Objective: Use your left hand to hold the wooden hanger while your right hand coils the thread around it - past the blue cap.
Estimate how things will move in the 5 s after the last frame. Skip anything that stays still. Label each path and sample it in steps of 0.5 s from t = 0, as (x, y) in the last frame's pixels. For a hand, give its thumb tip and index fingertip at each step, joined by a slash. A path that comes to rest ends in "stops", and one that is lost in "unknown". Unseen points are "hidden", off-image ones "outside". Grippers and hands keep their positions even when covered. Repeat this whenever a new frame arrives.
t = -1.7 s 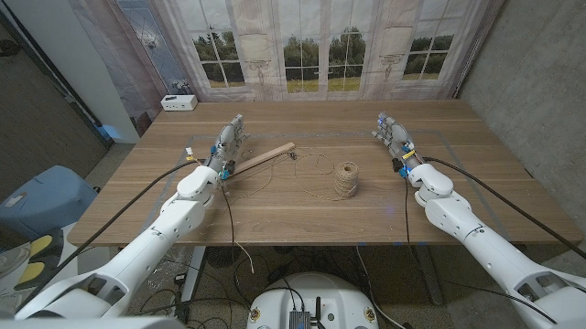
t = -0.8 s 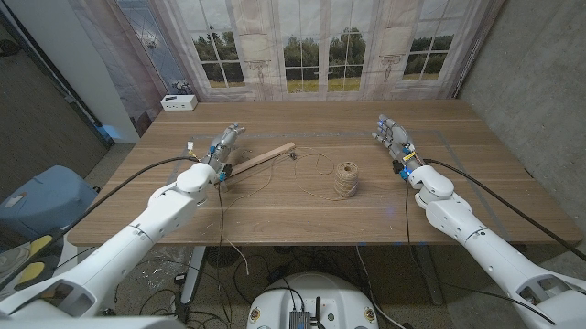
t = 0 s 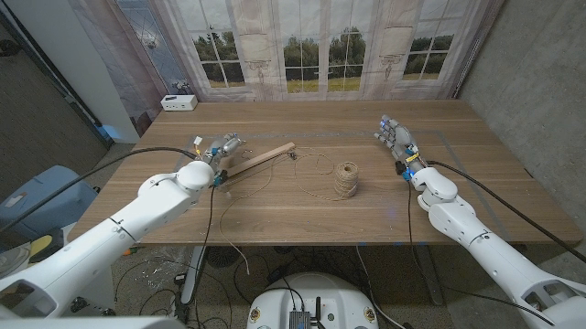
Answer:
left robot hand: (235, 137)/(244, 142) (233, 145)/(243, 149) (228, 152)/(241, 157) (222, 159)/(238, 163) (215, 165)/(233, 167) (209, 170)/(229, 170) (205, 174)/(226, 171) (203, 176)/(224, 171) (202, 177)/(222, 171) (204, 177)/(221, 171) (209, 178)/(222, 171)
right robot hand: (385, 125)/(385, 117) (386, 127)/(387, 119) (387, 129)/(389, 121) (388, 130)/(390, 122) (389, 131)/(390, 123) (389, 132)/(391, 124) (390, 133)/(392, 125) (391, 134)/(393, 126) stops

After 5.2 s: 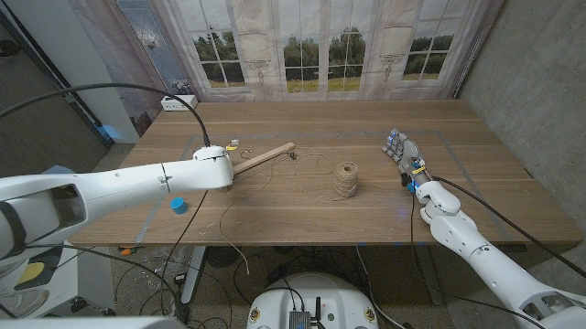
wooden clip hanger: (251, 166) (255, 170) (257, 170) (259, 171) (262, 171) stops
left robot hand: (211, 179)/(223, 172) (219, 177)/(233, 173) (224, 179)/(239, 174) (230, 181)/(244, 175) (235, 183)/(250, 175) (233, 183)/(248, 176) (223, 178)/(235, 170) (223, 180)/(235, 172) (227, 184)/(233, 175) (233, 187)/(233, 178) (238, 192)/(232, 182)
right robot hand: (391, 139)/(395, 131) (391, 139)/(395, 131) (396, 141)/(400, 133) (401, 143)/(405, 135) (406, 145)/(410, 137) (403, 142)/(408, 134) (401, 140)/(405, 132) (401, 140)/(406, 132) (404, 141)/(408, 133) (405, 143)/(409, 134) (406, 145)/(411, 137)

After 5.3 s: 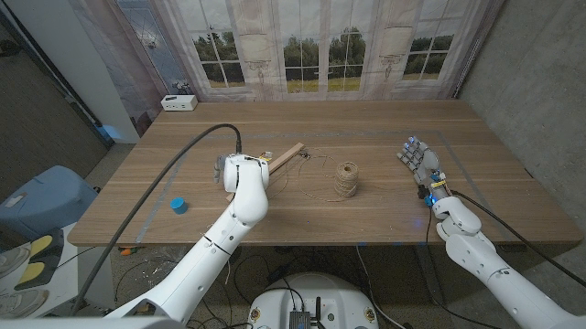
wooden clip hanger: (266, 173) (266, 173) (262, 168) (254, 160) (250, 159) (245, 158) (242, 143) (243, 135) (245, 129) (246, 122) (248, 116)
left robot hand: (242, 195)/(232, 184) (242, 196)/(230, 186) (238, 191)/(227, 182) (232, 186)/(221, 178) (230, 183)/(219, 176) (228, 180)/(217, 174) (226, 163)/(218, 155) (225, 152)/(220, 142) (225, 141)/(221, 130) (224, 132)/(221, 119) (223, 122)/(221, 107)
right robot hand: (407, 146)/(412, 138) (407, 147)/(413, 139) (407, 148)/(412, 140) (407, 148)/(412, 140) (408, 149)/(412, 140) (408, 149)/(413, 141) (408, 149)/(412, 141) (407, 149)/(411, 141) (405, 151)/(407, 142) (396, 154)/(396, 141) (387, 157)/(384, 141)

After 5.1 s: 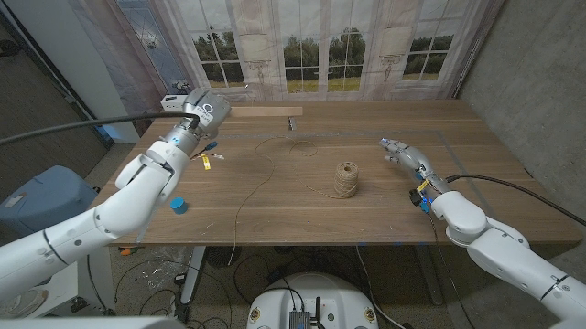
wooden clip hanger: (248, 114) (248, 112) (248, 110) (248, 109) (247, 109) (246, 110) (245, 110) (245, 110) (246, 108) (247, 104) (249, 99)
spool of jute twine: (346, 179) (346, 179) (346, 179) (346, 179) (346, 179) (347, 180) (353, 183) (353, 175) (353, 159) (353, 143) (350, 128)
left robot hand: (223, 120)/(221, 105) (221, 118)/(219, 102) (219, 116)/(217, 100) (217, 114)/(216, 98) (215, 114)/(214, 98) (214, 115)/(213, 98) (213, 115)/(212, 99) (213, 115)/(212, 99) (213, 114)/(213, 97) (213, 110)/(213, 94) (213, 107)/(214, 90)
right robot hand: (385, 157)/(382, 141) (371, 159)/(371, 145) (356, 162)/(361, 149) (343, 164)/(352, 152) (335, 167)/(347, 152) (336, 171)/(342, 157) (341, 178)/(346, 162) (340, 172)/(345, 159) (341, 159)/(345, 147) (342, 143)/(346, 131) (342, 126)/(347, 113)

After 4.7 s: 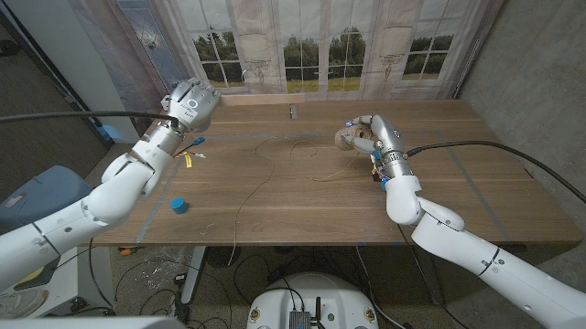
wooden clip hanger: (247, 102) (250, 97) (256, 92) (259, 89) (255, 88) (259, 95) (266, 102) (274, 108) (279, 113) (283, 117) (282, 117)
spool of jute twine: (353, 138) (350, 122) (349, 112) (350, 110) (345, 107) (335, 99) (319, 90) (305, 82) (298, 71) (297, 68) (303, 70)
left robot hand: (213, 109)/(213, 93) (214, 105)/(215, 89) (215, 103)/(219, 87) (216, 101)/(220, 85) (212, 100)/(216, 84) (219, 106)/(223, 90) (227, 112)/(231, 95) (235, 117)/(240, 101) (241, 121)/(247, 104) stops
right robot hand: (342, 136)/(347, 124) (343, 120)/(347, 107) (345, 109)/(349, 97) (347, 103)/(353, 93) (345, 101)/(348, 90) (337, 91)/(338, 80) (322, 81)/(321, 70) (307, 70)/(304, 60) (300, 59)/(296, 51) (298, 53)/(294, 47) (303, 54)/(302, 53)

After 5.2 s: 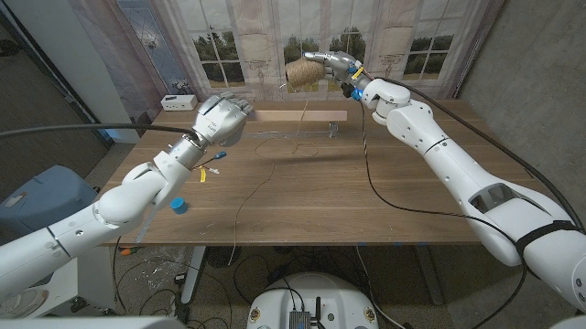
wooden clip hanger: (282, 117) (280, 116) (279, 113) (280, 108) (282, 96) (280, 80) (279, 76) (279, 77) (279, 80) stops
spool of jute twine: (306, 71) (319, 83) (334, 96) (348, 108) (354, 110) (357, 113) (360, 121) (364, 129) (368, 135) stops
left robot hand: (242, 123)/(248, 107) (239, 122)/(246, 106) (238, 120)/(245, 104) (238, 116)/(245, 99) (240, 108)/(246, 92) (238, 99)/(243, 82) (238, 96)/(242, 78) (239, 95)/(243, 78) stops
right robot hand: (306, 55)/(305, 56) (320, 67)/(313, 68) (335, 80)/(327, 82) (349, 93)/(343, 96) (354, 94)/(350, 98) (356, 97)/(355, 99) (361, 107)/(360, 106) (366, 116)/(365, 114) (372, 123)/(370, 120) (374, 122)/(368, 117) (375, 120)/(366, 113)

